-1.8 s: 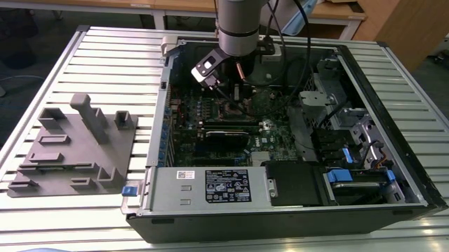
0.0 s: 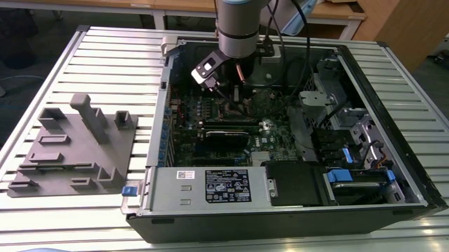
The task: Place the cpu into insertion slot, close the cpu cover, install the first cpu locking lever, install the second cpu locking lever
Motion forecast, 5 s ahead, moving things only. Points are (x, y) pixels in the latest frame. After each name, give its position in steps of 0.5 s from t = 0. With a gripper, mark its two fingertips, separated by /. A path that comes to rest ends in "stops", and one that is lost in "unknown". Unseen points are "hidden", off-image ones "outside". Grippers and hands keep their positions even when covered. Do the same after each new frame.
gripper: (234, 109)/(234, 109) (234, 110)/(234, 109) (234, 110)/(234, 110) (234, 109)/(234, 109) (234, 106)/(234, 106) (235, 102)/(235, 102) stops

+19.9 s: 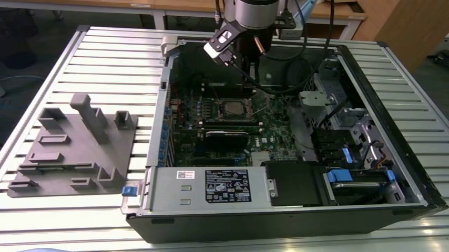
gripper: (247, 92)/(247, 92) (247, 92)/(247, 92) (248, 93)/(248, 92) (250, 93)/(250, 92) (253, 93)/(253, 92) (255, 93)/(255, 93) (259, 93)/(259, 93) (263, 93)/(263, 93) (267, 93)/(267, 93) (270, 93)/(270, 93) (274, 94)/(274, 93)

